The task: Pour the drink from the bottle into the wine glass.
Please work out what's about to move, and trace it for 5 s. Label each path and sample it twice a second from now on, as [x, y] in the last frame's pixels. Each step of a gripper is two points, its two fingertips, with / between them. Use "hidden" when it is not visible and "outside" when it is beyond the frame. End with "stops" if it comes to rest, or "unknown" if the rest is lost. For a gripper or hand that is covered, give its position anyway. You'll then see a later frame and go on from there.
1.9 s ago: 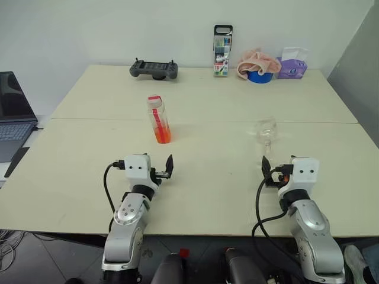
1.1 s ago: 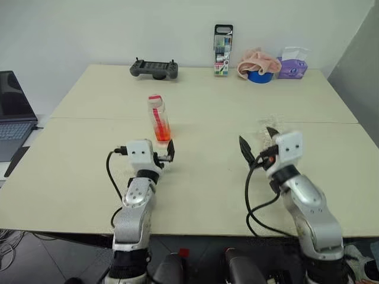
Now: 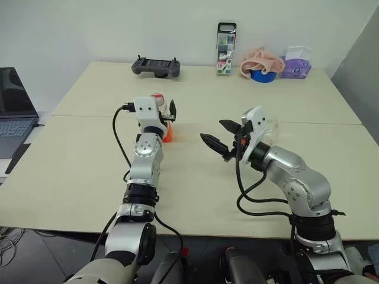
clear plastic bottle: [162, 118] [165, 118] [200, 144] [215, 152] [219, 154] [227, 158] [229, 160] [219, 160] [221, 158] [222, 158] [230, 158]
white bottle cap with red stripe: [157, 98] [158, 97] [202, 124] [219, 132] [224, 134] [228, 134] [230, 137] [224, 140] [226, 140] [228, 139] [235, 138]
left gripper: [147, 100]/[172, 99] [153, 102]/[170, 102] [200, 128]/[214, 135] [217, 140]/[228, 150] [221, 142]/[233, 150] [233, 142]/[243, 152] [234, 147]/[244, 157] [225, 147]/[235, 156] [227, 145]/[237, 154] [228, 145]/[239, 154] [237, 145]/[247, 156]
right gripper: [200, 134]/[219, 121] [203, 136]/[222, 120] [215, 116]/[240, 102] [210, 131]/[234, 117] [210, 135]/[226, 126] [215, 139]/[223, 125] [215, 146]/[224, 123] [216, 139]/[235, 122] [211, 137]/[232, 127] [215, 141]/[229, 131] [224, 146]/[231, 131]

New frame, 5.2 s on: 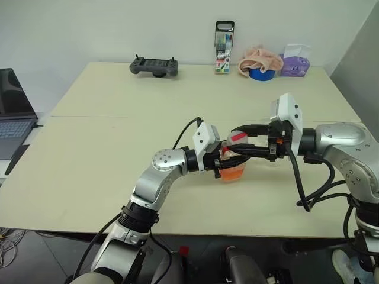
clear plastic bottle: [233, 158] [223, 146] [224, 146] [224, 146] [223, 146] [223, 147] [224, 146] [228, 145] [229, 145] stops
white bottle cap with red stripe: [238, 138] [223, 124] [225, 124] [225, 124] [225, 125] [225, 126] [227, 124] [231, 122] [232, 122] [233, 125] [235, 125]
left gripper: [240, 146]/[250, 156] [229, 133]/[239, 141] [230, 133]/[240, 141] [230, 133]/[240, 141] [229, 133]/[239, 142] [228, 133]/[239, 143] [229, 132]/[240, 142] [232, 132]/[243, 141] [234, 132]/[246, 141] stops
right gripper: [227, 147]/[231, 131] [226, 146]/[244, 120] [210, 131]/[238, 117] [214, 126]/[231, 117] [215, 129]/[228, 117] [217, 132]/[223, 118] [217, 135]/[222, 116] [215, 125]/[227, 107] [216, 120]/[232, 104] [222, 122]/[242, 106] [218, 126]/[238, 110]

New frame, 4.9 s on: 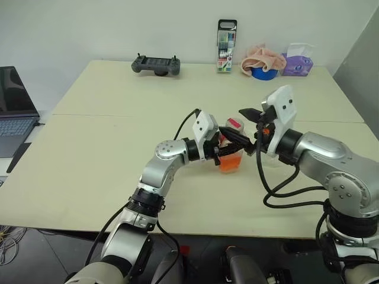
clear plastic bottle: [232, 147] [231, 147] [232, 147] [230, 148] [233, 146] [236, 144] [238, 142] [232, 138] [229, 137] [227, 136] [226, 135]
white bottle cap with red stripe: [235, 125] [235, 124] [235, 125] [234, 126] [238, 125] [243, 124] [244, 122] [237, 116] [233, 114] stops
left gripper: [236, 134]/[248, 143] [236, 134]/[247, 143] [236, 134]/[247, 144] [235, 135]/[246, 146] [237, 134]/[248, 144] [240, 133]/[251, 143] [240, 131]/[252, 140] [234, 126]/[246, 136] [231, 125]/[243, 134] [230, 123]/[243, 133] [230, 122]/[243, 131]
right gripper: [219, 127]/[239, 111] [216, 121]/[235, 106] [220, 126]/[241, 112] [217, 134]/[238, 118] [222, 132]/[241, 118] [228, 129]/[245, 117] [231, 128]/[246, 115] [224, 123]/[240, 110] [220, 118]/[237, 108] [220, 116]/[237, 107] [220, 114]/[237, 106]

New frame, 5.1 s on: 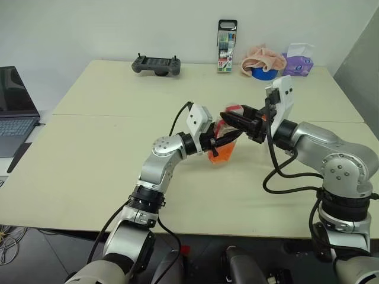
clear plastic bottle: [226, 135] [227, 139] [216, 138] [201, 125] [171, 119] [154, 119] [138, 119] stops
white bottle cap with red stripe: [233, 111] [231, 118] [259, 181] [314, 280] hidden hidden hidden hidden hidden hidden hidden
clear wine glass: [268, 143] [268, 143] [268, 143] [268, 143] [268, 143] [268, 143] [268, 143] [268, 143] [268, 143] [270, 142] [265, 132]
left gripper: [230, 121]/[243, 131] [229, 128]/[242, 137] [217, 124]/[231, 132] [200, 111]/[214, 117] [165, 106]/[183, 109] [148, 109]/[166, 111] [130, 111]/[150, 114] [123, 134]/[148, 138] [197, 137]/[217, 155] [212, 141]/[232, 161] [205, 142]/[226, 161]
right gripper: [220, 114]/[237, 105] [218, 123]/[235, 111] [223, 123]/[242, 106] [242, 122]/[265, 105] [217, 137]/[236, 116] [200, 134]/[218, 112] [182, 131]/[200, 109] [236, 115]/[258, 100] [265, 119]/[272, 111] [261, 145]/[279, 147] [259, 136]/[264, 136]

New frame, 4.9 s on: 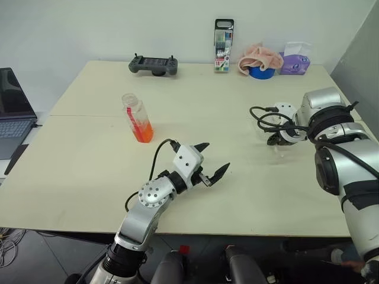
clear wine glass: [274, 141] [226, 92] [201, 76] [198, 112] [203, 122] [201, 125] [202, 125] [205, 124] [210, 124] stops
left gripper: [210, 143]/[230, 163] [189, 136]/[210, 152] [140, 147]/[165, 156] [144, 146]/[169, 156] [152, 144]/[176, 155] [154, 143]/[177, 153] [155, 141]/[178, 150] [151, 131]/[177, 135] [108, 110]/[139, 112] [117, 106]/[145, 109] [131, 103]/[158, 104]
right gripper: [268, 143]/[273, 143] [223, 109]/[227, 106] [195, 95]/[200, 93] [196, 121]/[201, 120] [198, 130]/[203, 129] [196, 136]/[203, 132] [195, 148]/[212, 136] [222, 159]/[235, 138] [221, 122]/[234, 91] [211, 108]/[223, 75] [205, 91]/[219, 57]

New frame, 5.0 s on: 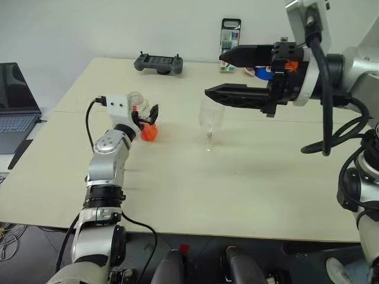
clear plastic bottle: [143, 118] [141, 118] [141, 118] [143, 118] [174, 76] [184, 75] [182, 74] [181, 71] [181, 69] [178, 68] [176, 64]
left gripper: [131, 103]/[158, 104] [132, 102]/[158, 103] [133, 100]/[157, 101] [136, 99]/[153, 99] [179, 64]/[192, 72] [199, 80]/[203, 62] [200, 84]/[205, 66] [201, 85]/[207, 67] [201, 82]/[206, 64] [198, 79]/[203, 61] [196, 70]/[199, 51]
right gripper: [205, 91]/[219, 57] [208, 94]/[223, 61] [211, 94]/[227, 62] [216, 95]/[233, 61] [229, 140]/[253, 117] [226, 149]/[249, 134] [226, 148]/[249, 133] [225, 147]/[249, 133] [224, 145]/[248, 129] [220, 143]/[243, 126] [217, 137]/[241, 119]

